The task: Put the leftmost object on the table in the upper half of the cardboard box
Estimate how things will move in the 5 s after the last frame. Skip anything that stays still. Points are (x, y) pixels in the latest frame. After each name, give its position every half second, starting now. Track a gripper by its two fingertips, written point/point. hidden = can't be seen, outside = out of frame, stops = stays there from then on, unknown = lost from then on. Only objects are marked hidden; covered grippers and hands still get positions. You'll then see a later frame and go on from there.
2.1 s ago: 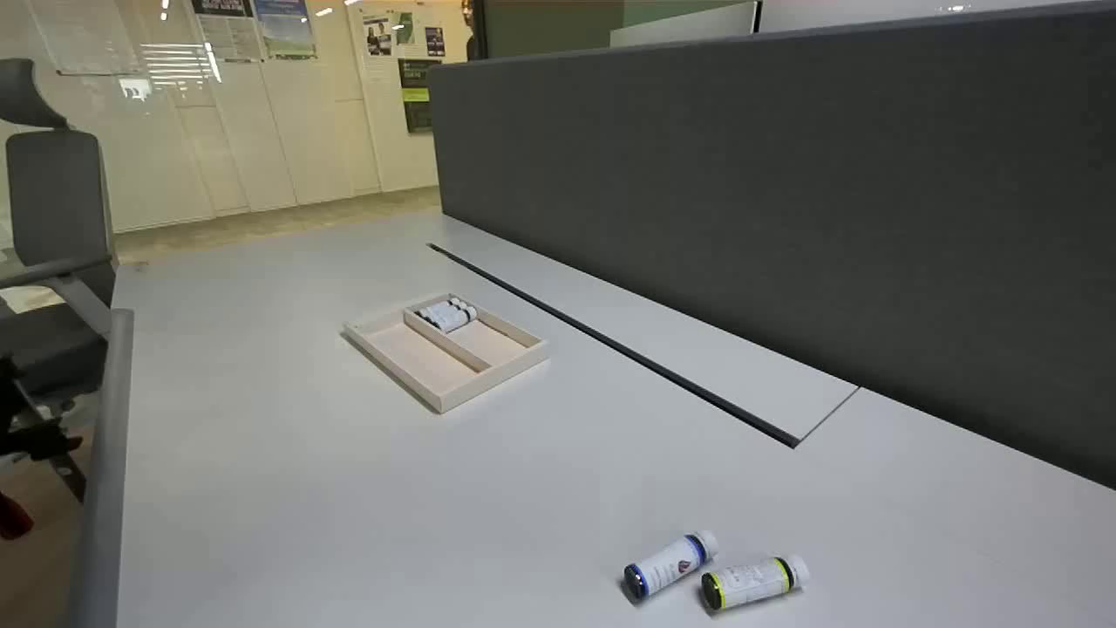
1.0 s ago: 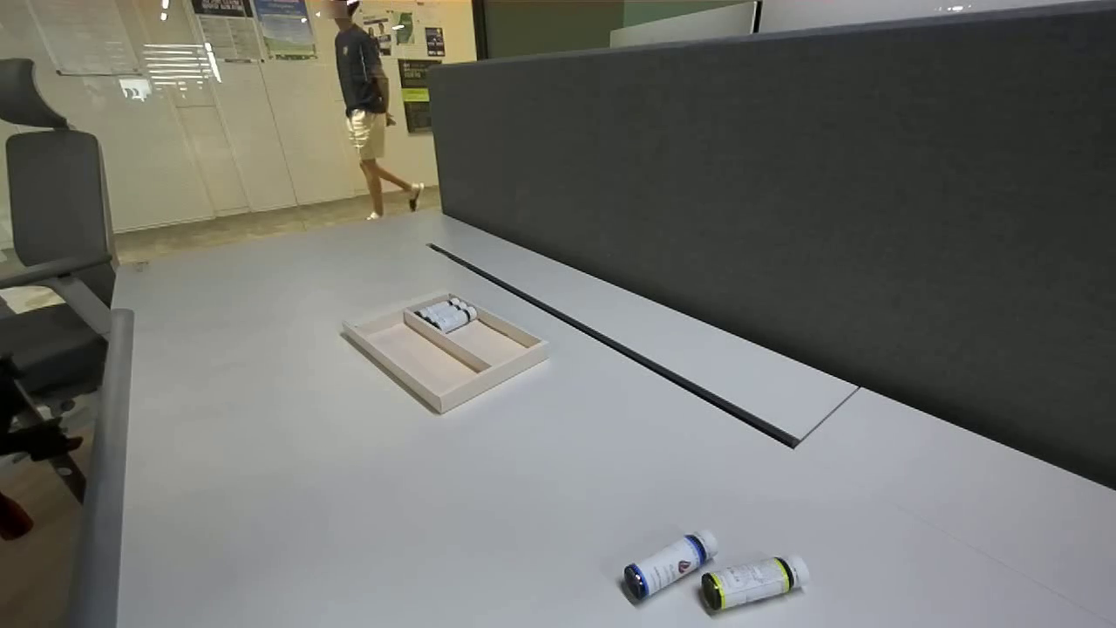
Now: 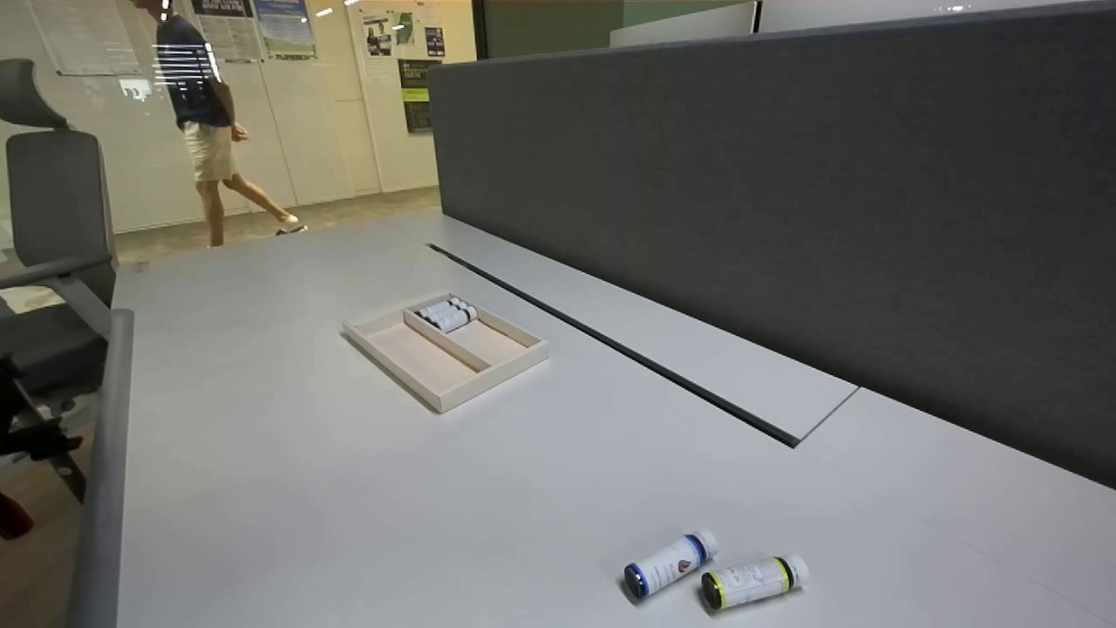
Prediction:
white bottle with blue bands: (670, 565) (670, 565) (670, 565) (670, 565) (670, 565) (670, 565) (670, 565) (667, 560) (658, 545) (659, 442) (609, 339)
gripper: outside (471, 261)/(419, 244) (623, 384)/(565, 329) (633, 375)/(575, 322) (671, 424)/(608, 362) (692, 499)/(631, 427) (689, 558)/(633, 477) (683, 595)/(633, 513) (675, 571)/(652, 532) (667, 465)/(653, 447) (622, 328)/(610, 319)

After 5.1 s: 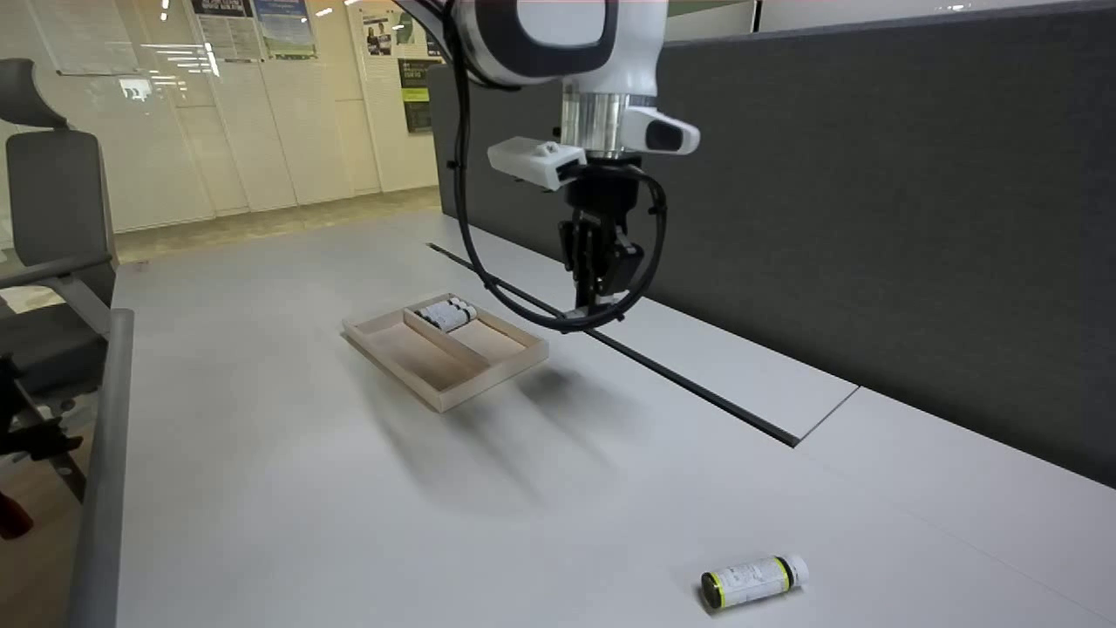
white bottle with blue bands: (595, 312) (508, 317) (500, 319) (499, 322) (495, 331) (490, 331) (484, 325) (473, 323) stops
gripper: (596, 322)/(585, 314) (511, 324)/(502, 317) (505, 325)/(496, 318) (505, 327)/(495, 320) (499, 339)/(490, 332) (497, 338)/(487, 331) (491, 330)/(482, 324) (480, 332)/(471, 326) (479, 327)/(466, 318) (496, 312)/(476, 300) (494, 320)/(492, 319)

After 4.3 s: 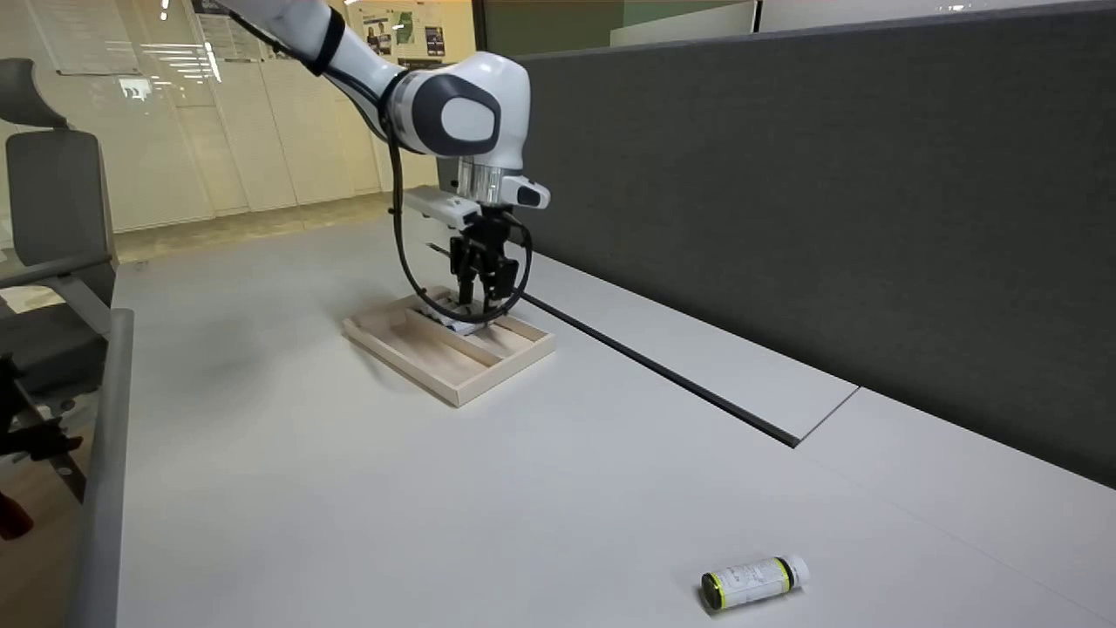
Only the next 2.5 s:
gripper: (488, 319)/(466, 305) (499, 315)/(488, 308) (487, 328)/(487, 328) (477, 327)/(476, 327) (459, 331)/(458, 331) (479, 308)/(479, 308)

